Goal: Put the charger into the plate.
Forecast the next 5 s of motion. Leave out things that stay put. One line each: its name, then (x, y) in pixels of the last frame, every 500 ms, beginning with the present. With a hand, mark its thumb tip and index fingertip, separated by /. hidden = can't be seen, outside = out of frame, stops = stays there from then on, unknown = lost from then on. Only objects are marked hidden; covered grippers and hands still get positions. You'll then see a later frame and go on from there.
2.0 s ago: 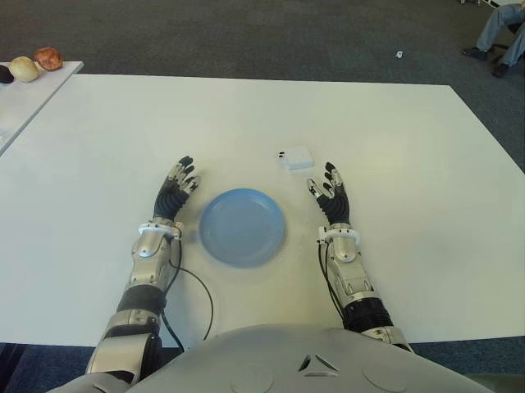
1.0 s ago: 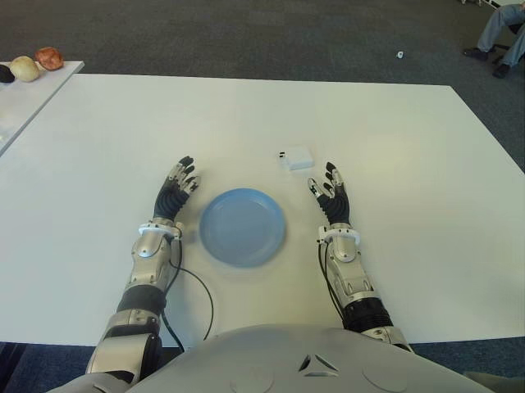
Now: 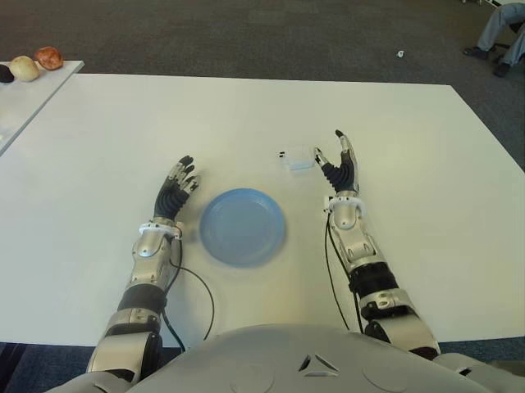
left robot hand: (199, 177)/(188, 156) (199, 177)/(188, 156) (199, 176)/(189, 156) (199, 178)/(189, 157) (199, 182)/(188, 161) (199, 188)/(188, 167) (199, 194)/(189, 172) (198, 199)/(190, 176) (197, 202)/(189, 179) (195, 202)/(187, 179) (192, 201)/(184, 179)
right robot hand: (316, 148)/(337, 130) (304, 138)/(327, 119) (293, 128)/(317, 107) (281, 132)/(305, 111) (275, 144)/(296, 126) (273, 152)/(294, 134) (273, 158)/(292, 139) (276, 163)/(293, 143) (277, 167)/(293, 145) stops

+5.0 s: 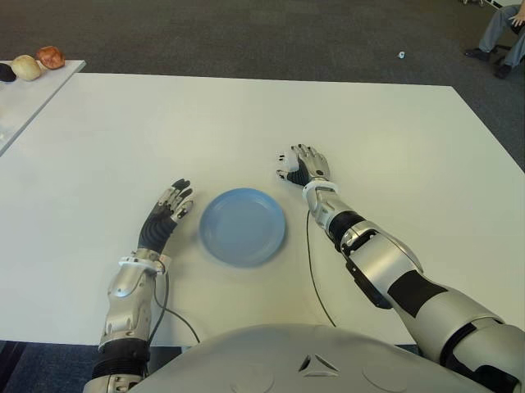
white charger: (298, 160) (299, 162) (300, 164) (309, 167) (318, 171) (320, 174) (317, 174) (314, 174) stops
right robot hand: (277, 171)/(292, 147) (279, 172)/(289, 148) (293, 177)/(300, 149) (321, 184)/(318, 157) (337, 192)/(331, 166) (335, 197)/(332, 170) (327, 197)/(329, 169) (320, 195)/(324, 164) (312, 193)/(320, 160) (307, 184)/(317, 150) (304, 170)/(315, 136)

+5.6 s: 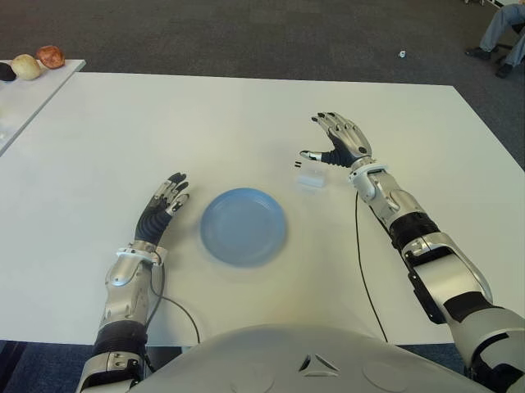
right robot hand: (300, 153)/(313, 119) (297, 174)/(307, 143) (296, 176)/(305, 146) (296, 181)/(304, 150) (295, 189)/(302, 157) stops

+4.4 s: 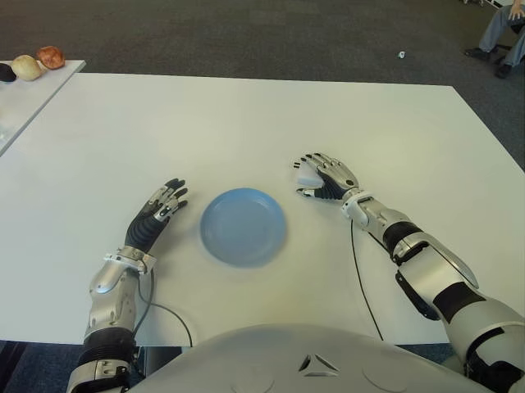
white charger: (309, 174) (309, 174) (309, 174) (308, 176) (308, 178) (308, 178) (310, 179) (311, 179) (327, 179) (308, 141) (285, 134)
right robot hand: (297, 191)/(301, 159) (297, 191)/(301, 159) (296, 191)/(300, 159) (297, 193)/(303, 161) (299, 195)/(305, 163) (298, 195)/(306, 164) (299, 195)/(308, 164) (300, 196)/(309, 165) (316, 196)/(326, 165) (291, 163)/(308, 124) (265, 158)/(285, 113)

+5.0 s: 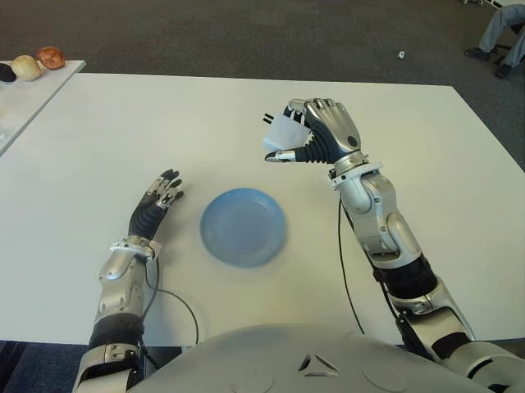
white charger: (285, 134) (266, 155) (234, 207) (223, 227) stops
blue plate: (242, 228) (243, 225) (246, 218) (233, 220) stops
left robot hand: (176, 191)/(172, 170) (184, 184)/(176, 164) (192, 178)/(182, 159) (200, 175)/(190, 157) (202, 174)/(193, 156) (202, 176)/(194, 157) stops
right robot hand: (265, 158)/(285, 113) (255, 160)/(274, 117) (247, 166)/(258, 128) (242, 176)/(252, 140) (243, 182)/(252, 147) (246, 178)/(257, 137) (252, 163)/(267, 111) (276, 148)/(295, 108) (308, 147)/(323, 127) (314, 158)/(326, 146) (317, 169)/(326, 156)

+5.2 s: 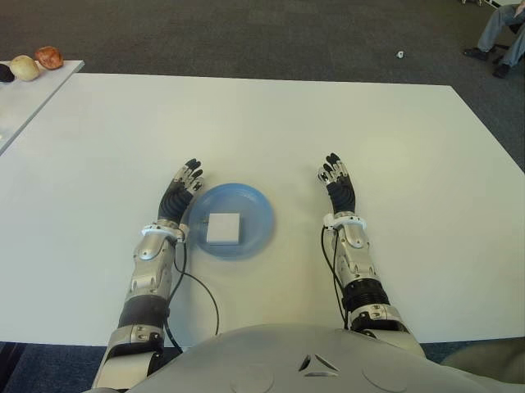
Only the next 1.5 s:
right robot hand: (319, 173)/(327, 157) (316, 172)/(323, 157) (314, 172)/(320, 157) (312, 171)/(317, 156)

